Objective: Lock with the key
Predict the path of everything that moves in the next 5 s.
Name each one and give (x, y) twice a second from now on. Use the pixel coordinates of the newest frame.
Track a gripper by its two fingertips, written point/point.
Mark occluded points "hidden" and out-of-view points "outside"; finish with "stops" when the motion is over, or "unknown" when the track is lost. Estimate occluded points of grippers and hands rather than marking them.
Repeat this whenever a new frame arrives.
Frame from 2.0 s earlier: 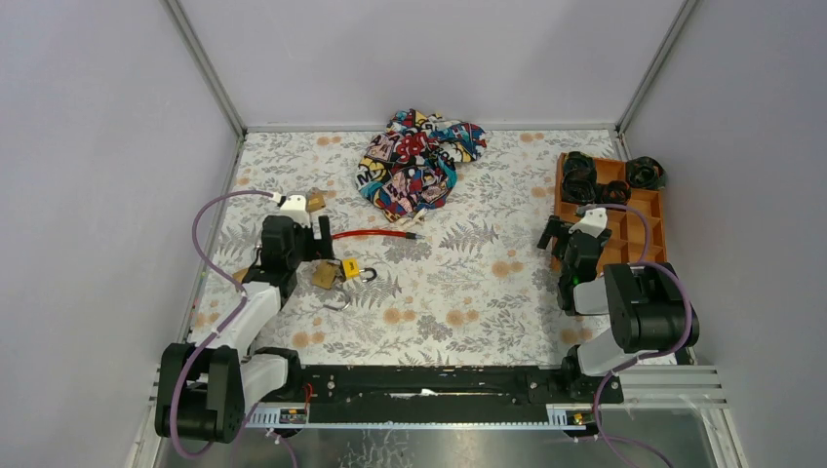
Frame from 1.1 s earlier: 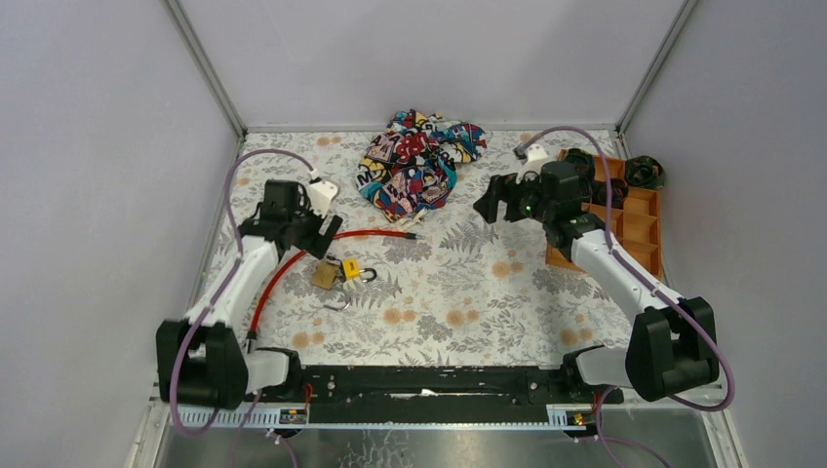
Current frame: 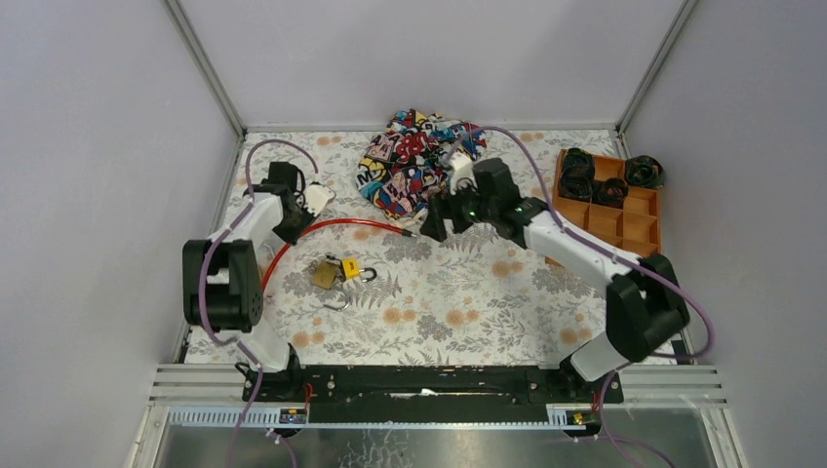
red cable lock: (308, 234) (314, 223) (320, 212) (327, 201) (333, 189) (340, 178) (346, 167) (353, 155) (359, 144) (366, 133) (372, 121)
robot's left gripper: (294, 241)/(294, 241) (303, 228)/(303, 228) (310, 225)/(310, 225) (320, 212)/(339, 240) (338, 225)/(348, 263) (377, 253)/(378, 290) (396, 270)/(396, 288) (398, 239)/(400, 242) (382, 170)/(383, 169) (383, 163)/(383, 161) (381, 161)/(380, 159)
robot's right gripper: (421, 230)/(443, 216) (354, 220)/(369, 197) (363, 231)/(364, 229) (406, 195)/(406, 190) (447, 175)/(448, 169) (450, 168)/(450, 161) (449, 170)/(449, 164) (446, 149)/(449, 144) (416, 109)/(420, 106) (405, 78)/(409, 75) (397, 65)/(401, 61)

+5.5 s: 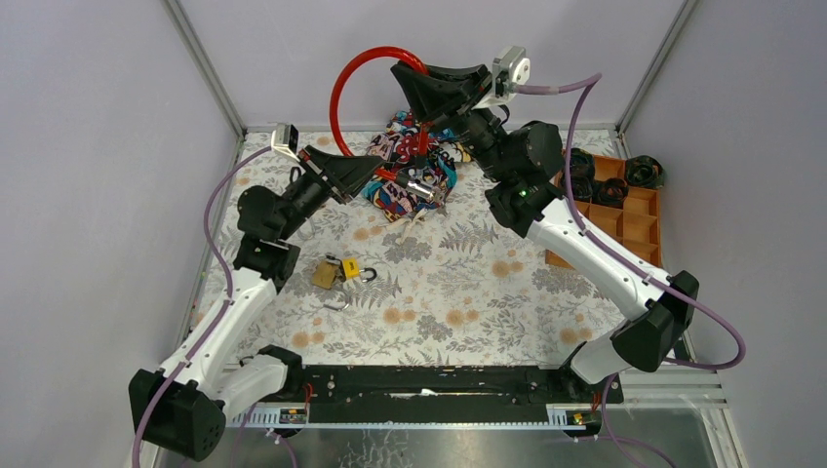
red cable lock: (379, 110) (379, 109) (380, 109) (382, 109) (385, 110) (379, 113) (369, 117) (366, 138) (365, 153) (367, 167) (369, 180)
robot's left gripper: (379, 155)/(378, 153) (379, 155)/(378, 153) (379, 153)/(379, 151) (380, 154)/(379, 152) (383, 149)/(382, 146) (386, 143)/(385, 139) (377, 137)/(375, 133) (376, 162)/(378, 160) (381, 174)/(384, 174) (386, 199)/(390, 203) (376, 188)/(379, 192)
robot's right gripper: (396, 63)/(400, 59) (393, 54)/(398, 50) (394, 60)/(398, 56) (396, 66)/(401, 62) (400, 65)/(404, 61) (414, 63)/(418, 61) (450, 72)/(460, 68) (454, 113)/(491, 85) (403, 216)/(420, 187) (427, 214)/(443, 172) (459, 186)/(477, 145)

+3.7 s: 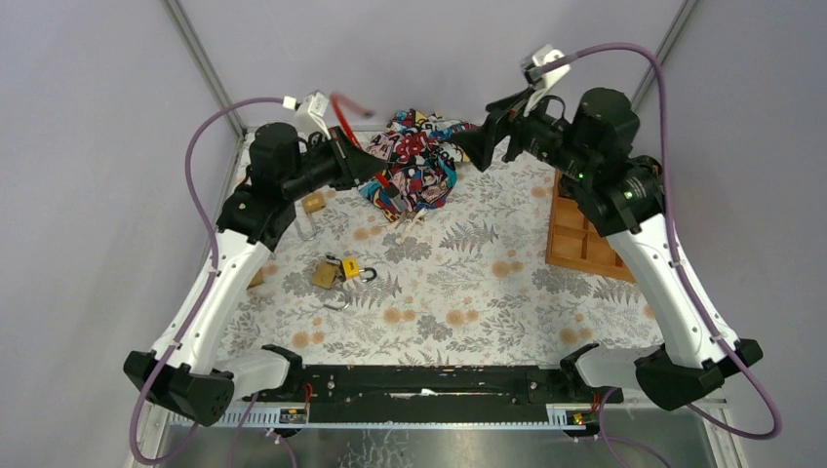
red cable lock: (364, 145) (366, 159) (368, 173) (370, 187) (372, 201) (374, 215) (376, 229) (378, 242) (380, 256) (382, 270) (388, 277)
robot's left gripper: (380, 162)/(383, 161) (388, 179)/(391, 179) (379, 193)/(382, 197) (379, 190)/(382, 195) (382, 194)/(386, 197) (386, 202)/(389, 204) (382, 217)/(403, 239) (412, 187)/(428, 216) (436, 208)/(440, 215) (393, 242)/(396, 245) (398, 252)/(400, 256)
robot's right gripper: (451, 135)/(485, 107) (395, 223)/(411, 192) (462, 183)/(486, 142) (458, 196)/(475, 156) (457, 217)/(476, 189) (477, 196)/(483, 191) (499, 177)/(502, 173) (504, 181)/(506, 175) (472, 205)/(477, 182) (456, 245)/(479, 221) (440, 241)/(456, 211)

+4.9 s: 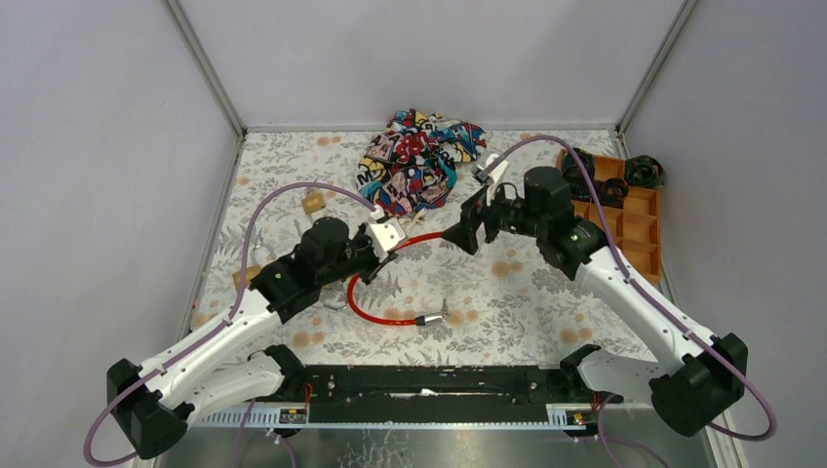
red cable lock: (384, 281) (400, 268) (416, 256) (432, 244) (448, 232) (463, 219) (479, 207) (495, 195) (511, 183) (527, 171) (543, 158)
robot's left gripper: (397, 251)/(399, 255) (401, 255)/(403, 259) (406, 250)/(409, 257) (409, 273)/(412, 295) (384, 234)/(394, 262) (414, 244)/(416, 282) (404, 197)/(424, 224) (428, 130)/(455, 161) (515, 133)/(537, 170) (523, 104)/(557, 130) (523, 102)/(559, 129)
robot's right gripper: (441, 236)/(460, 208) (435, 262)/(441, 240) (444, 239)/(445, 235) (495, 163)/(497, 159) (530, 120)/(532, 114) (531, 130)/(533, 124) (549, 117)/(552, 113) (560, 140)/(561, 144) (559, 129)/(558, 133) (568, 111)/(566, 116) (571, 107)/(569, 111)

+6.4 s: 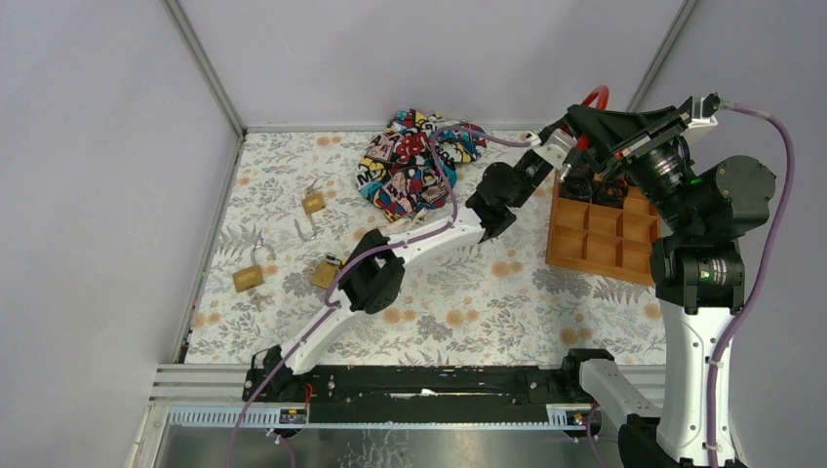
red cable lock: (588, 124) (549, 162) (506, 202) (484, 218) (466, 228) (453, 227) (441, 216) (457, 194) (472, 182) (478, 183) (471, 177)
robot's left gripper: (564, 100)/(566, 101) (506, 176)/(508, 180) (468, 242)/(469, 245) (443, 263)/(443, 265) (433, 256)/(433, 260) (426, 260)/(426, 264) (421, 217)/(423, 221) (437, 194)/(440, 198) (428, 209)/(436, 227) (400, 211)/(408, 241) (401, 244)/(397, 279)
robot's right gripper: (571, 108)/(569, 112) (559, 101)/(552, 129) (557, 72)/(579, 93) (563, 93)/(600, 96) (516, 210)/(530, 168) (494, 227)/(497, 206) (476, 221)/(479, 217) (481, 159)/(484, 156) (495, 175)/(496, 169) (502, 194)/(502, 188) (503, 197)/(503, 191)

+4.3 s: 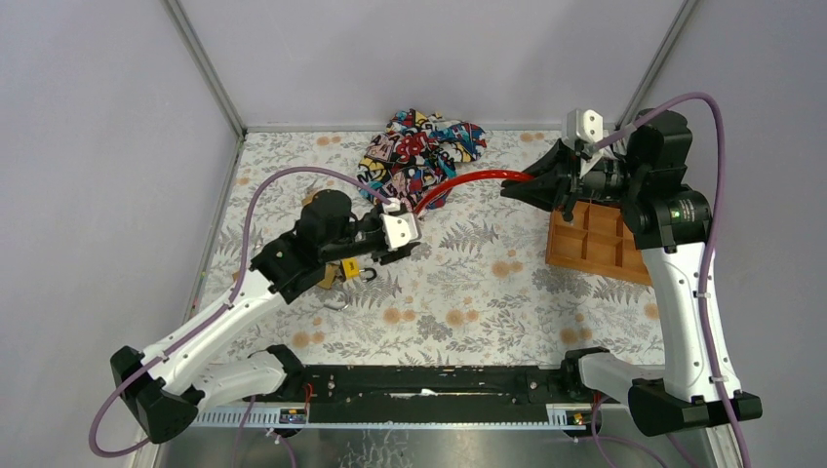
red cable lock: (481, 185) (473, 179) (466, 173) (459, 167) (451, 161) (444, 155) (437, 149) (429, 144) (422, 138) (415, 132) (407, 126)
robot's left gripper: (414, 216)/(422, 243) (395, 235)/(394, 270) (413, 249)/(406, 282) (422, 246)/(413, 279) (426, 274)/(424, 280) (436, 211)/(439, 213) (431, 182)/(432, 178) (428, 176)/(428, 172) (429, 179)/(429, 174) (431, 176)/(431, 171) (423, 166)/(423, 161)
robot's right gripper: (501, 191)/(502, 185) (503, 195)/(503, 189) (504, 197)/(503, 190) (504, 198)/(503, 192) (504, 197)/(504, 190) (500, 144)/(503, 140) (407, 122)/(410, 117) (396, 119)/(399, 115) (403, 131)/(406, 126) (400, 135)/(404, 131) (396, 142)/(411, 127)

